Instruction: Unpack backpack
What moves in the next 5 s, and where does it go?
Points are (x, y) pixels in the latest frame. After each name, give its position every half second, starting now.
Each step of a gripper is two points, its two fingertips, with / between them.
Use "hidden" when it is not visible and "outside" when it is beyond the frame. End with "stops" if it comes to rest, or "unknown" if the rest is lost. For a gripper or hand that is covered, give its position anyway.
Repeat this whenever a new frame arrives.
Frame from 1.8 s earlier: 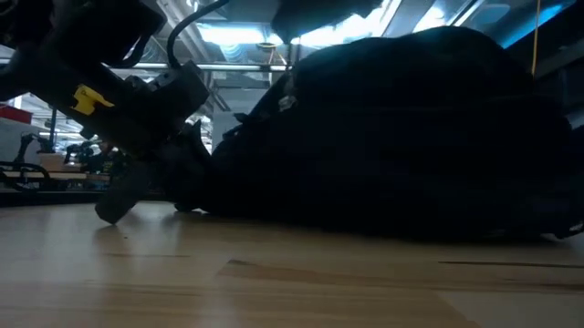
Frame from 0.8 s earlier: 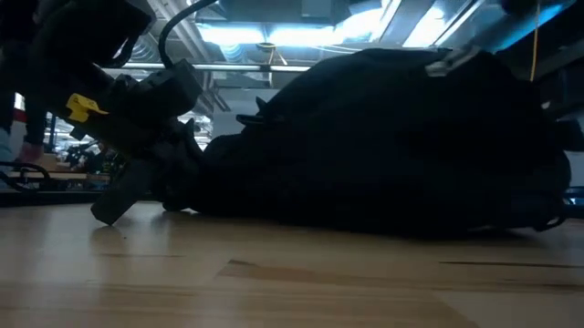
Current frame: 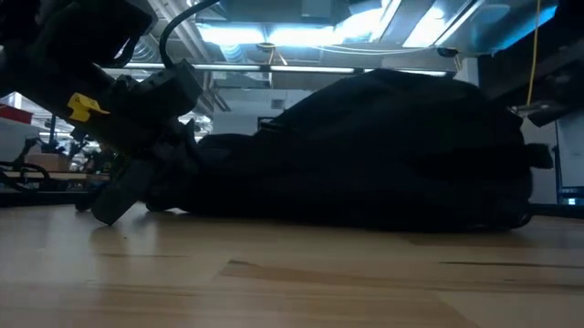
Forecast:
black backpack: (358, 157) (338, 162) (334, 162) (323, 161) (287, 157) (255, 153) (246, 156) (237, 158) (211, 137) (184, 116) (173, 107)
robot's left gripper: (214, 200)/(214, 201) (214, 201)/(214, 202) (235, 157)/(232, 169) (297, 8)/outside (395, 13)/(407, 47) (331, 77)/(344, 127) (291, 111)/(298, 152) (290, 121)/(291, 123) (232, 71)/(232, 71) (177, 2)/(177, 2) (185, 31)/(185, 31)
robot's right gripper: (581, 85)/(581, 85) (538, 118)/(538, 118) (509, 115)/(509, 115) (494, 104)/(494, 104) (420, 90)/(420, 90) (327, 53)/(327, 53) (325, 36)/(325, 36) (334, 50)/(334, 50) (366, 82)/(366, 82) (364, 79)/(364, 79) (350, 29)/(352, 46)

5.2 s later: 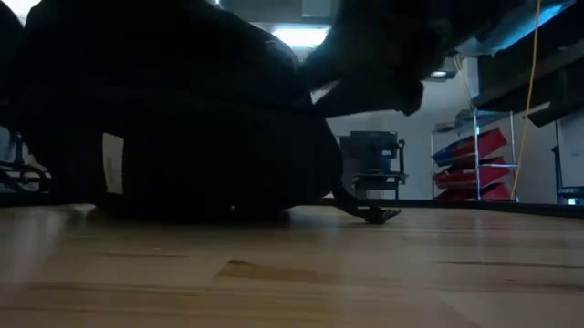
black backpack: (173, 107) (173, 107) (173, 107) (175, 108) (180, 108) (160, 98) (147, 98) (141, 98) (143, 103) (178, 138) (178, 144)
robot's left gripper: (185, 31)/(185, 31) (185, 32)/(185, 32) (185, 32)/(185, 32) (184, 39)/(184, 39) (184, 15)/(184, 15) outside outside outside outside outside outside
robot's right gripper: (299, 72)/(315, 99) (283, 58)/(295, 83) (280, 58)/(281, 59) (341, 103)/(341, 103) (387, 161)/(387, 161) (381, 166)/(381, 166) (334, 158)/(334, 158) (315, 158)/(315, 158) (311, 159)/(311, 159) (321, 164)/(321, 164) (326, 138)/(326, 138)

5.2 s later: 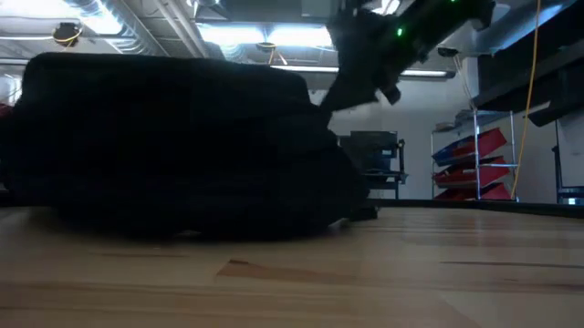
black backpack: (178, 146) (212, 144) (246, 143) (283, 141) (322, 138) (339, 138) (364, 134) (385, 132) (386, 131) (360, 133) (333, 135)
robot's left gripper: outside (144, 117)/(138, 97) (132, 144)/(129, 137) (155, 115)/(150, 104) (131, 161)/(110, 148) (157, 202)/(154, 204) (209, 199)/(206, 201) (211, 181)/(209, 179) (211, 168)/(211, 168) (194, 170)/(194, 170) (175, 168)/(173, 167)
robot's right gripper: (322, 107)/(322, 107) (332, 101)/(332, 101) (377, 97)/(377, 97) (455, 83)/(455, 83) (521, 77)/(521, 77) (517, 71)/(517, 71) (482, 113)/(482, 113) (449, 133)/(449, 133) (426, 138)/(426, 140) (446, 135)/(436, 152) (441, 87)/(430, 113)

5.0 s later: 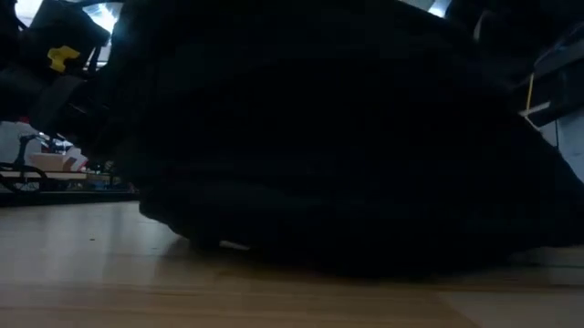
robot's left gripper: (175, 168)/(173, 167) (148, 213)/(135, 207) (172, 143)/(155, 137) (173, 100)/(157, 89) (177, 64)/(167, 54) (173, 57)/(173, 57) (159, 54)/(159, 54) (145, 47)/(145, 47) (139, 57)/(139, 56) (150, 66)/(150, 66) (146, 74)/(146, 74)
robot's right gripper: (441, 87)/(430, 113) (444, 84)/(432, 111) (436, 77)/(426, 99) (425, 68)/(419, 80) (410, 67)/(408, 76) (405, 64)/(405, 64) (444, 25)/(444, 25) (491, 15)/(491, 15) (489, 32)/(489, 32) (481, 44)/(481, 44) (477, 54)/(477, 54)

